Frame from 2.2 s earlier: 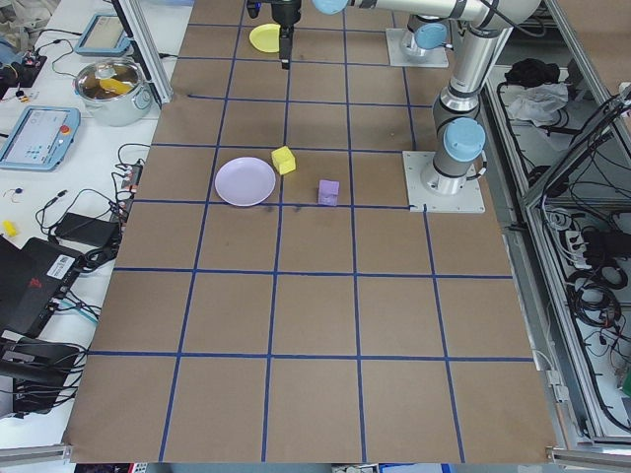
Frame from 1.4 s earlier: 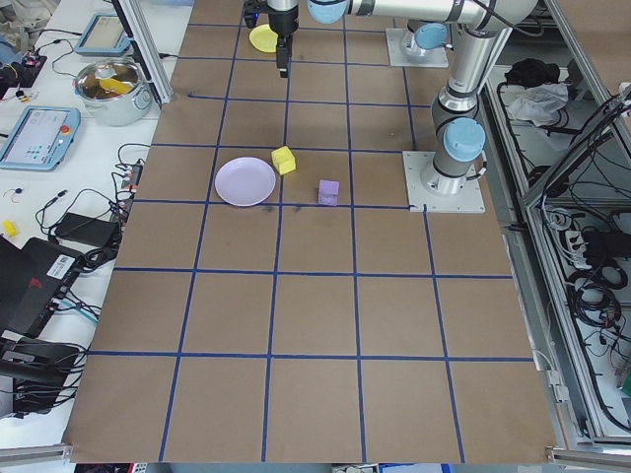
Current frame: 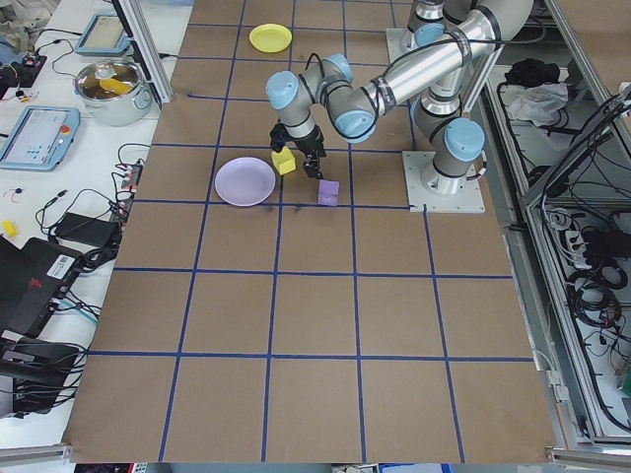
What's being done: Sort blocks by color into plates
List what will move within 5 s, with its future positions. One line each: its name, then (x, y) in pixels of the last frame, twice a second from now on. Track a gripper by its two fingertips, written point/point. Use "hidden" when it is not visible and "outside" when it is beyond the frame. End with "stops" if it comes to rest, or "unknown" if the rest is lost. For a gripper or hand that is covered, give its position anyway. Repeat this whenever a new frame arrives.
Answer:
purple block: (328, 192) (328, 192) (328, 192) (329, 192) (330, 192) (320, 189) (283, 179) (261, 176) (256, 179) stops
left gripper: (315, 178)/(321, 176) (319, 187)/(325, 185) (322, 196)/(328, 193) (324, 199)/(330, 197) (325, 198)/(331, 196) (316, 194)/(322, 192) (280, 183)/(285, 181) (259, 180)/(264, 178) (252, 179)/(258, 177) (248, 178)/(254, 176) (257, 159)/(263, 156)

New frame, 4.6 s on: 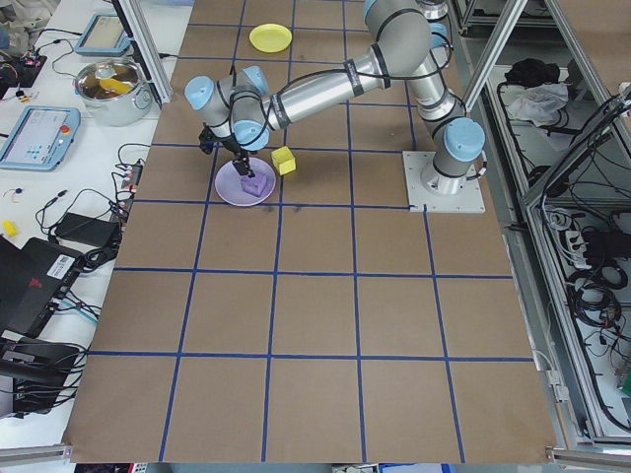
yellow block: (283, 160) (283, 160) (283, 160) (283, 160) (283, 160) (283, 160) (282, 160) (280, 160) (278, 160) (287, 131) (299, 95)
left gripper: (247, 177)/(253, 175) (259, 154)/(265, 152) (272, 151)/(278, 148) (282, 155)/(288, 152) (281, 160)/(287, 157) (282, 161)/(287, 159) (279, 163)/(284, 161) (276, 166)/(281, 164) (273, 168)/(278, 166) (282, 140)/(287, 138) (294, 103)/(298, 102)

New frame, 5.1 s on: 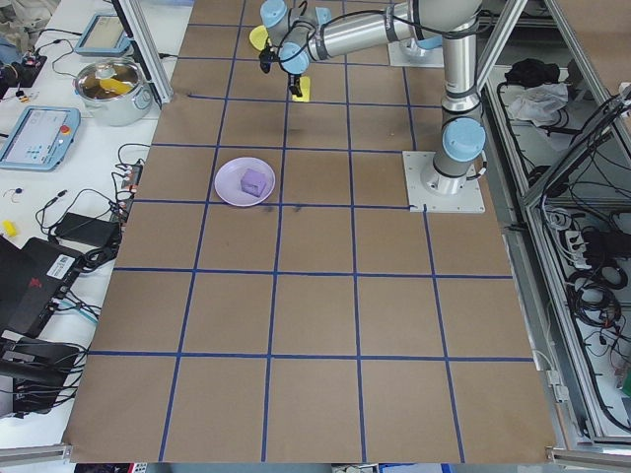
yellow block: (301, 89) (317, 78) (317, 84) (317, 84) (317, 84) (317, 84) (317, 84) (317, 84) (317, 84) (317, 84) (305, 71)
left gripper: (297, 97)/(301, 96) (313, 85)/(317, 84) (313, 90)/(317, 89) (305, 92)/(309, 91) (296, 95)/(300, 93) (291, 92)/(294, 89) (293, 74)/(295, 71) (295, 61)/(296, 57) stops
right gripper: outside outside outside outside outside outside outside (309, 73)/(312, 70) (312, 81)/(315, 77) (315, 88)/(318, 84) (303, 77)/(306, 73)

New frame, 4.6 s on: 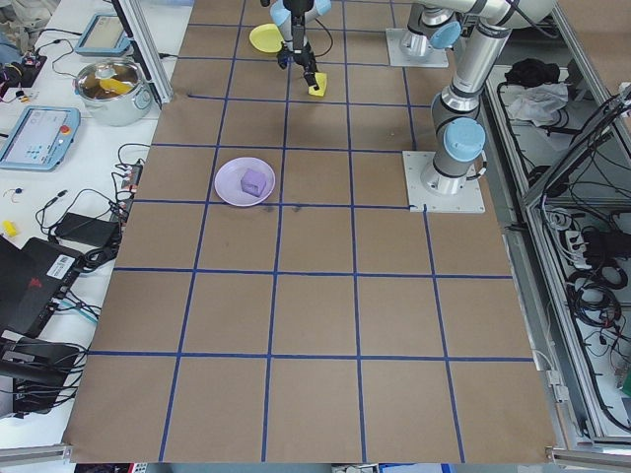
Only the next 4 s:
yellow block: (317, 84) (302, 68) (287, 51) (277, 40) (274, 35) (271, 29) (268, 28) stops
right gripper: (315, 90)/(318, 86) (300, 74)/(303, 69) (285, 58)/(287, 53) (277, 46)/(279, 42) (275, 39)/(276, 35) (272, 32)/(273, 28) outside outside outside

